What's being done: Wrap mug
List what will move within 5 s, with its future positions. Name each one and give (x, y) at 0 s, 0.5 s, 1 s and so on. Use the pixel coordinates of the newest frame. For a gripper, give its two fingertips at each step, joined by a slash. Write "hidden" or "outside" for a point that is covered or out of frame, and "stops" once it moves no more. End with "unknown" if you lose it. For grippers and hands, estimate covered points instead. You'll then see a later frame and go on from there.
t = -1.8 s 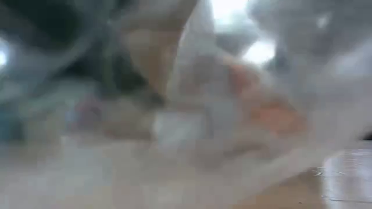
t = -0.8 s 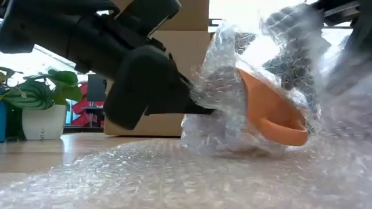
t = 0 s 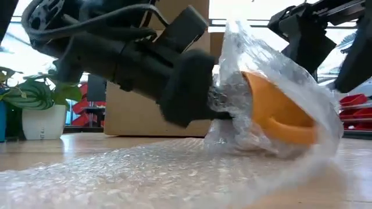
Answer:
orange mug: (272, 110) (280, 94) (289, 78) (286, 69) (283, 60) (278, 51) (274, 42) (256, 45) (248, 37) (247, 27) (247, 29)
bubble wrap sheet: (224, 136) (247, 131) (270, 125) (258, 102) (246, 80) (243, 78) (242, 80) (210, 81) (204, 79) (210, 68) (230, 58)
left gripper: (238, 116)/(245, 100) (242, 100)/(252, 85) (246, 84)/(259, 71) (246, 72)/(258, 58) (246, 59)/(258, 46) (242, 49)/(254, 37) (237, 40)/(250, 28) (228, 43)/(237, 30) (220, 30)/(230, 19) (216, 20)/(227, 9) (216, 27)/(227, 15)
right gripper: (298, 87)/(336, 92) (307, 70)/(344, 76) (317, 52)/(352, 61) (327, 40)/(358, 49) (338, 28)/(364, 36) outside outside outside outside outside outside

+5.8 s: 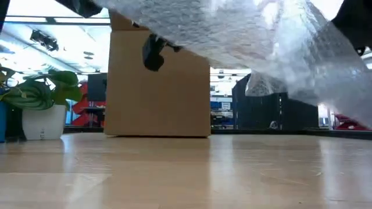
orange mug: (247, 32) (237, 12) (235, 15) (239, 33) (243, 50) (247, 70) (253, 89) (260, 105) (245, 103) (203, 97) (193, 97)
bubble wrap sheet: (262, 44) (276, 23) (267, 24) (243, 39) (219, 55) (211, 63) (215, 62) (218, 61) (218, 52) (155, 93) (140, 103)
left gripper: (216, 38)/(227, 24) (205, 12)/(215, 7) (203, 12)/(213, 9) (207, 30)/(217, 23) (211, 48)/(221, 38) (215, 67)/(226, 56) (221, 81)/(234, 72) (228, 93)/(242, 85) (208, 84)/(224, 77) (176, 66)/(195, 59) (169, 63)/(188, 55)
right gripper: (299, 58)/(308, 67) outside outside outside (224, 87)/(233, 99) (230, 83)/(240, 92) (240, 64)/(250, 71) (246, 44)/(257, 50) (235, 15)/(247, 20) (226, 15)/(260, 37) (264, 5)/(291, 21)

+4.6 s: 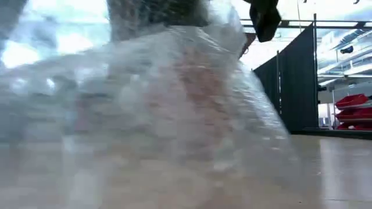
orange mug: (195, 96) (192, 97) (190, 99) (184, 103) (184, 100) (196, 94) (205, 100) (211, 103) stops
bubble wrap sheet: (142, 102) (140, 103) (135, 103) (125, 102) (128, 67) (139, 64) (141, 74) (143, 80) (145, 77) (144, 75) (143, 73)
left gripper: (170, 63)/(189, 55) (169, 63)/(187, 55) (168, 63)/(186, 57) (166, 65)/(183, 60) (163, 55)/(180, 51) (166, 38)/(195, 30) (177, 37)/(205, 30) (195, 52)/(214, 46) (200, 57)/(214, 53) stops
right gripper: (224, 15)/(263, 41) (275, 2)/(299, 15) (274, 69)/(289, 64) (218, 113)/(235, 107) (205, 105)/(218, 103) (213, 89)/(230, 90) (232, 106)/(242, 105) (251, 101)/(259, 99) (246, 80)/(255, 79) (228, 61)/(240, 62) (210, 42)/(224, 45)

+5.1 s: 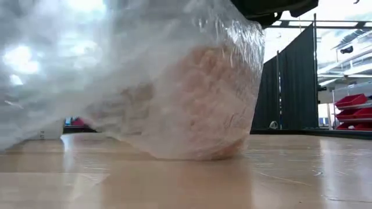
orange mug: (211, 103) (211, 103) (216, 103) (219, 102) (222, 102) (225, 106) (223, 107) (222, 106) (220, 107) stops
bubble wrap sheet: (142, 73) (165, 66) (202, 67) (212, 75) (216, 81) (222, 83) (221, 82) (220, 84) (216, 82) (214, 87) (215, 91)
left gripper: (198, 55)/(212, 51) (183, 34)/(203, 27) (180, 21)/(199, 14) (188, 16)/(204, 10) (206, 36)/(218, 29) (220, 57)/(226, 49) (213, 62)/(217, 53) (207, 52)/(212, 45) (186, 7)/(197, 3) (193, 42)/(201, 36) (192, 63)/(199, 60)
right gripper: (206, 38)/(221, 42) (208, 48)/(221, 51) (218, 64)/(230, 66) (217, 64)/(228, 66) (222, 64)/(235, 65) (231, 50)/(247, 50) (228, 40)/(245, 41) (229, 66)/(241, 68) (223, 71)/(235, 72) (216, 64)/(227, 65) (213, 56)/(224, 58)

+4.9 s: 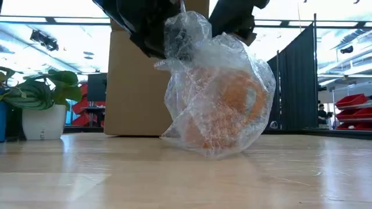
left gripper: (192, 63)/(199, 60) (191, 63)/(198, 60) (191, 64)/(198, 61) (183, 56)/(188, 52) (162, 34)/(160, 26) (183, 57)/(187, 48) (202, 70)/(208, 64) (206, 74)/(212, 68) (205, 75)/(211, 69) (201, 73)/(206, 67) (196, 35)/(202, 29)
right gripper: (209, 57)/(221, 58) (229, 54)/(238, 56) (225, 65)/(235, 67) (221, 74)/(231, 75) (223, 73)/(234, 74) (224, 73)/(234, 74) (224, 73)/(234, 74) (227, 67)/(237, 69) (231, 61)/(241, 63) (218, 73)/(228, 74) (222, 71)/(233, 73)

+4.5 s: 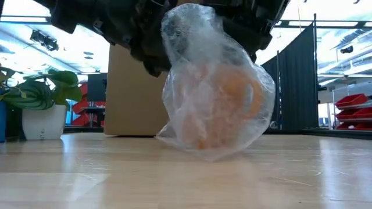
orange mug: (216, 107) (218, 106) (216, 106) (213, 108) (212, 108) (216, 107) (214, 107) (212, 108) (211, 109) (206, 111) (207, 111)
bubble wrap sheet: (214, 89) (215, 87) (213, 92) (209, 93) (209, 95) (213, 91) (211, 92) (209, 96) (209, 99) (204, 105) (205, 105)
left gripper: (201, 73)/(206, 67) (196, 35)/(202, 29) (195, 64)/(203, 58) (192, 80)/(199, 75) (191, 78)/(198, 74) (188, 62)/(198, 57) (198, 38)/(205, 33) (203, 54)/(210, 46) (197, 69)/(205, 65) (200, 60)/(207, 56) (167, 43)/(172, 34)
right gripper: (218, 73)/(228, 74) (222, 71)/(233, 73) (219, 74)/(229, 75) (237, 53)/(244, 57) (217, 48)/(225, 51) (235, 77)/(246, 78) (232, 76)/(242, 77) (224, 61)/(233, 63) (216, 37)/(222, 40) (217, 70)/(226, 72) (222, 82)/(231, 83)

